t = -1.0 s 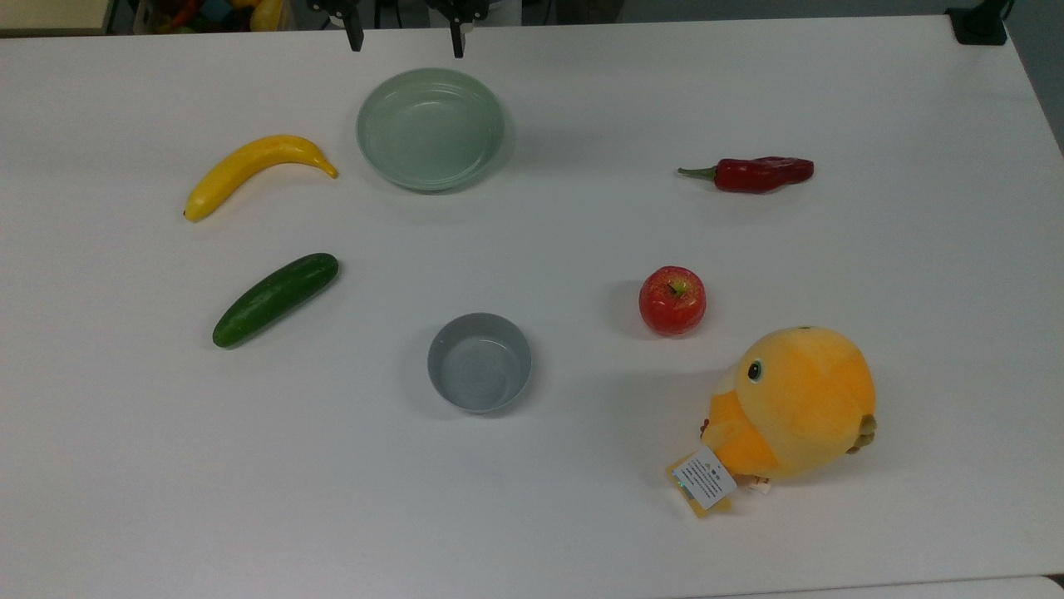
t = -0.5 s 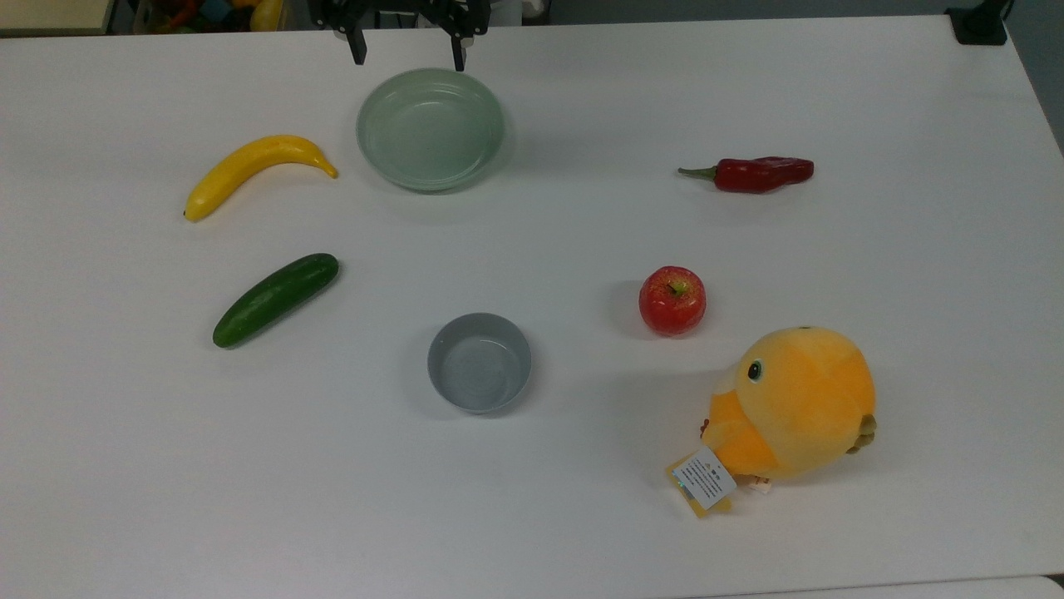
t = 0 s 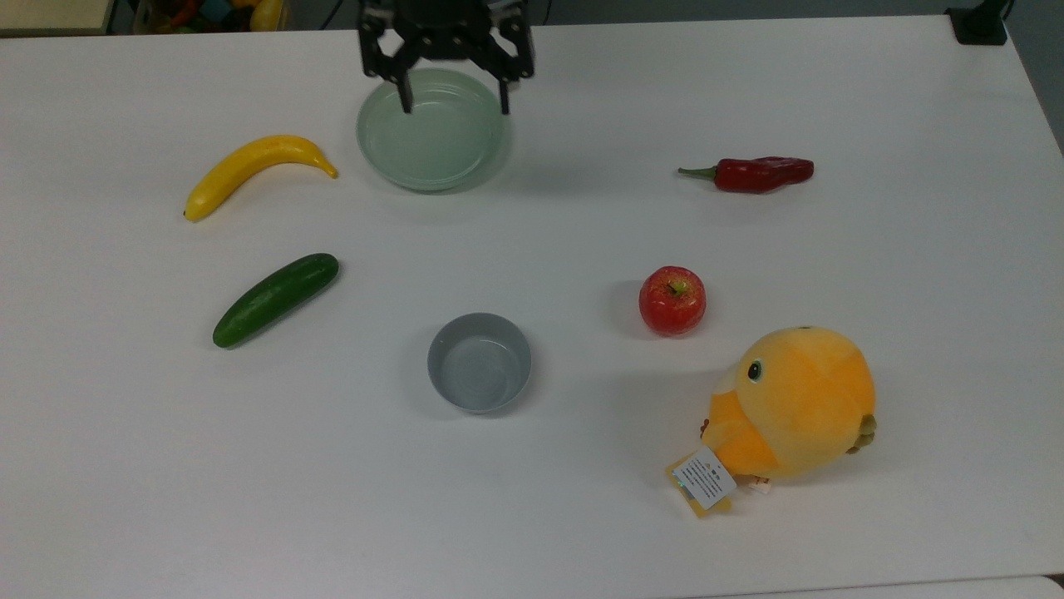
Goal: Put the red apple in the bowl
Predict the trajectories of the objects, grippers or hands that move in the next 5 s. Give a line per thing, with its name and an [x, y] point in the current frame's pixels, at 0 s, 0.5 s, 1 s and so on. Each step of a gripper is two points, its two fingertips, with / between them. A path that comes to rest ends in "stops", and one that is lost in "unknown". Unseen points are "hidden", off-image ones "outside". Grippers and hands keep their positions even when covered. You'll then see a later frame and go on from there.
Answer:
red apple: [672, 301] [672, 301] [672, 301] [672, 301] [674, 302] [679, 307] [669, 312] [659, 317] [652, 319] [606, 326] [520, 346]
gripper: [415, 109]/[503, 109] [510, 180]/[592, 171] [602, 235]/[679, 227] [633, 275]/[707, 264] [648, 288]/[718, 274] [661, 294]/[707, 285] [655, 298]/[698, 289] [640, 302]/[685, 294] [634, 304]/[679, 297] [588, 307]/[637, 303] [501, 322]/[554, 324]

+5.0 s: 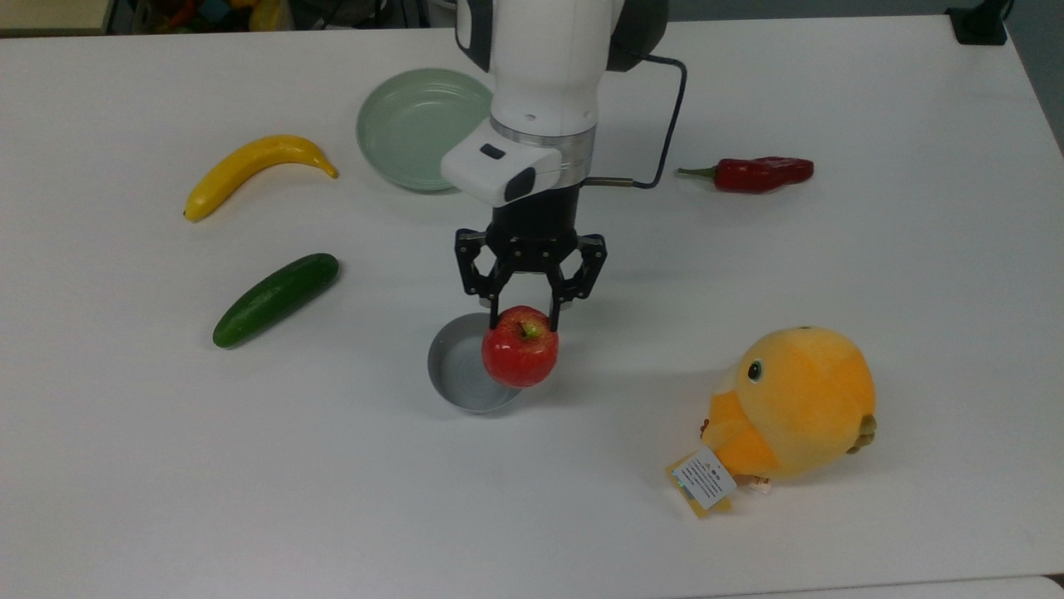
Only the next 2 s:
red apple: [520, 346] [495, 350] [480, 352] stops
gripper: [502, 322]/[555, 324] [480, 325]/[531, 328] [471, 319]/[537, 322] [459, 266]/[542, 273] [491, 82]/[579, 89]

